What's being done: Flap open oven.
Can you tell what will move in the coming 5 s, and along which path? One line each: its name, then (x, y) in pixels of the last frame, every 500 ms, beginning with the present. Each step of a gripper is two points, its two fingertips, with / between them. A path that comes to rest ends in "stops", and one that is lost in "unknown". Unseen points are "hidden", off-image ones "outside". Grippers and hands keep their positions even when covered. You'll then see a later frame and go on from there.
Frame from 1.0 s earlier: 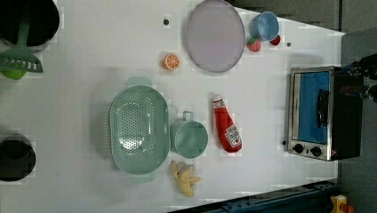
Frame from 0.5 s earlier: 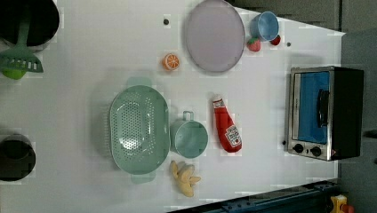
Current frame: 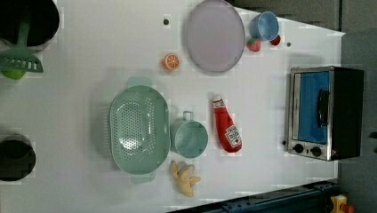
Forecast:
blue oven door with black handle: (313, 108) (313, 108) (313, 108) (313, 108) (313, 108) (313, 108) (312, 108) (310, 107) (308, 107) (303, 107) (290, 107)
robot gripper: (369, 135)/(371, 137) (345, 140)/(347, 145) (350, 127)/(351, 129) (349, 119)/(350, 122) (336, 115)/(337, 118) (326, 112)/(327, 115) (322, 109)/(323, 112) (318, 108)/(319, 111) (313, 108)/(315, 111) (305, 107)/(307, 110) (283, 107)/(284, 109)

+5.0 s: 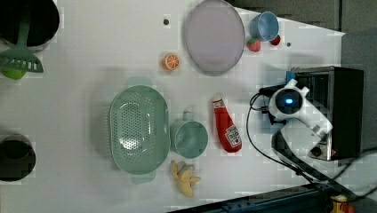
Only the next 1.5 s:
blue oven door with black handle: (289, 106) (282, 106) stops
robot gripper: (281, 106)/(282, 109) (269, 106)/(270, 109) (269, 102)/(271, 106) (277, 96)/(279, 100)

